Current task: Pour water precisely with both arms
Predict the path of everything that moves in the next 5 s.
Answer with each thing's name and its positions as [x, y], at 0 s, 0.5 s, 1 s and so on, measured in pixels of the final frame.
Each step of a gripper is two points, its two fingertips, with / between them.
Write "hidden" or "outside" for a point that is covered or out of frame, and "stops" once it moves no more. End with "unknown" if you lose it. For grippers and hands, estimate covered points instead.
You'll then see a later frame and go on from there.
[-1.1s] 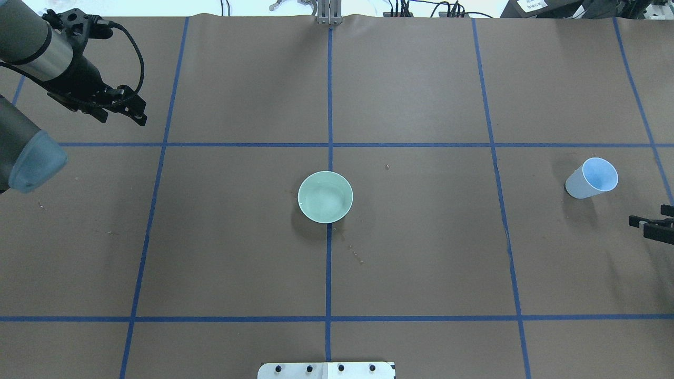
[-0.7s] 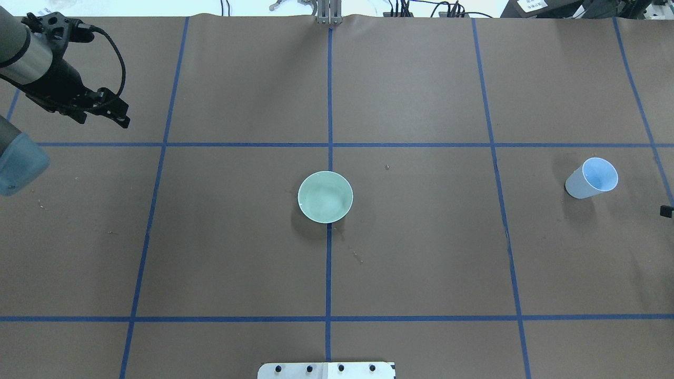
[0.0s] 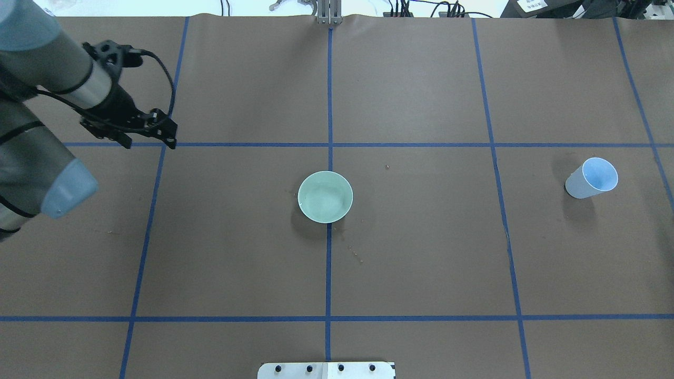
pale green bowl: [325, 197] [325, 197] [325, 197] [325, 197] [324, 197] [309, 190] [255, 156] [189, 154] [83, 189] [70, 196] [70, 198]
robot's left gripper: [144, 148]/[185, 149] [236, 182]/[275, 182] [266, 201]/[302, 201] [277, 198]/[310, 199] [283, 199]/[306, 199] [296, 193]/[297, 193] [242, 156]/[242, 156] [108, 165]/[109, 165] [46, 191]/[47, 191] [39, 196]/[44, 196] [7, 169]/[40, 171]

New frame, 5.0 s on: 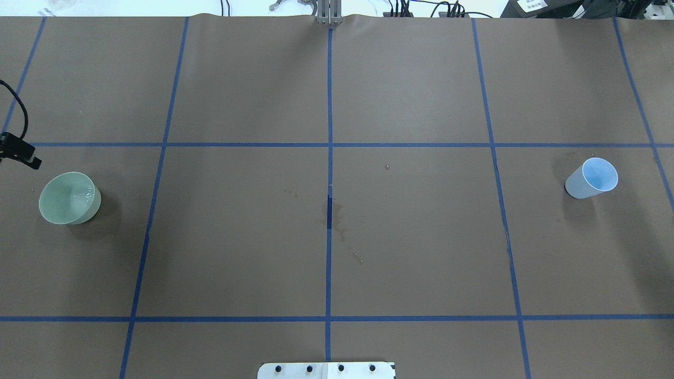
robot's left gripper: [2, 165]/[36, 167] outside outside outside outside stops

